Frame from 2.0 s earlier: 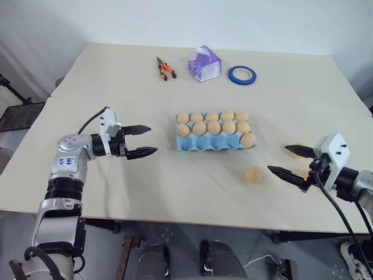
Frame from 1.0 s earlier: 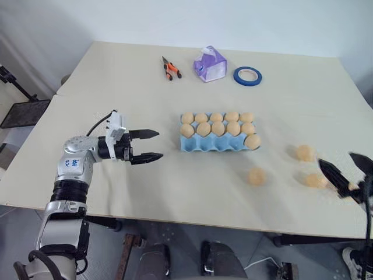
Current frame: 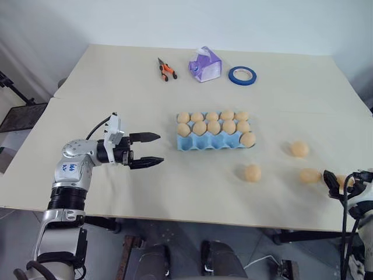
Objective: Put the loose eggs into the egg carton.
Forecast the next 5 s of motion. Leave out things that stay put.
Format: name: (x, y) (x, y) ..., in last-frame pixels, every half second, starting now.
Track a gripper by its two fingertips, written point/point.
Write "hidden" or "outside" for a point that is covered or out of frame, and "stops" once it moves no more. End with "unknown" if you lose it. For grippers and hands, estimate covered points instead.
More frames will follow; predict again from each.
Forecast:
brown egg: (342, 181) (342, 180) (327, 155) (254, 123) (235, 131) (215, 139) (212, 141) (209, 142) (220, 129) (225, 143) (229, 143)
left gripper: (161, 136)/(164, 159) (158, 134)/(163, 156) (157, 133)/(163, 155) (156, 132)/(162, 153) (153, 130)/(161, 152) (151, 129)/(159, 151) (150, 132)/(158, 155) (149, 133)/(157, 155) (149, 134)/(157, 156) (149, 133)/(157, 155) (152, 140)/(157, 163)
right gripper: (325, 170)/(354, 173) (330, 174)/(352, 174) (318, 150)/(337, 151) (245, 122)/(262, 116) (230, 125)/(248, 117) (215, 129)/(234, 118) (199, 143)/(217, 131) (203, 142)/(216, 135) (212, 129)/(225, 123) (217, 141)/(235, 130) (265, 173)/(286, 161)

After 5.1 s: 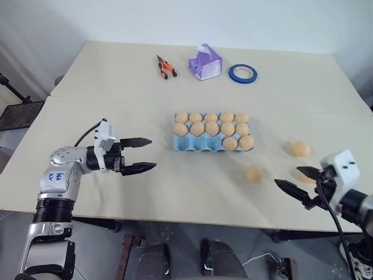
brown egg: (311, 176) (310, 175) (308, 170) (287, 147) (219, 136) (211, 139) (214, 140) (213, 139) (213, 140) (211, 140) (208, 139)
brown egg: (301, 149) (300, 149) (299, 148) (297, 147) (299, 146) (297, 145) (300, 146) (298, 145) (298, 145) (295, 137) (279, 126)
brown egg: (254, 174) (253, 173) (252, 173) (251, 172) (252, 173) (250, 170) (254, 171) (253, 170) (252, 170) (250, 170) (248, 169)
left gripper: (152, 142)/(157, 164) (153, 143)/(157, 166) (153, 142)/(157, 164) (152, 141)/(157, 163) (150, 140)/(156, 163) (147, 141)/(154, 164) (147, 141)/(154, 164) (150, 140)/(156, 162) (151, 138)/(157, 160) (149, 139)/(155, 161) (144, 141)/(151, 163)
right gripper: (274, 180)/(296, 167) (300, 173)/(328, 169) (292, 168)/(318, 166) (275, 146)/(294, 142) (209, 137)/(225, 128) (205, 139)/(223, 125) (238, 147)/(258, 133) (300, 175)/(325, 165) (296, 154)/(321, 150) (286, 136)/(306, 134) (273, 128)/(289, 124)

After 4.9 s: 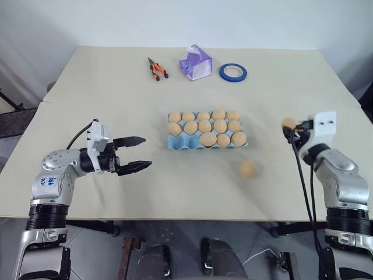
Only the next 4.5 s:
brown egg: (290, 125) (214, 130) (192, 136) (191, 139) (192, 139) (192, 139) (193, 139) (192, 139) stops
brown egg: (248, 169) (249, 170) hidden hidden (249, 169) (249, 169) (250, 168) (227, 156) (193, 140) (173, 139)
left gripper: (146, 140)/(152, 162) (135, 147)/(142, 169) (131, 155)/(137, 178) (130, 154)/(137, 177) (132, 149)/(139, 172) (133, 147)/(140, 169) (134, 147)/(140, 169) (132, 148)/(139, 170) (129, 149)/(137, 171) (128, 149)/(136, 171)
right gripper: (283, 127)/(300, 123) (207, 134)/(223, 128) (182, 140)/(198, 128) (205, 155)/(223, 138) (263, 182)/(280, 165) (255, 171)/(274, 155) (242, 170)/(257, 159) (218, 159)/(233, 148) (184, 143)/(199, 131) (161, 137)/(180, 120)

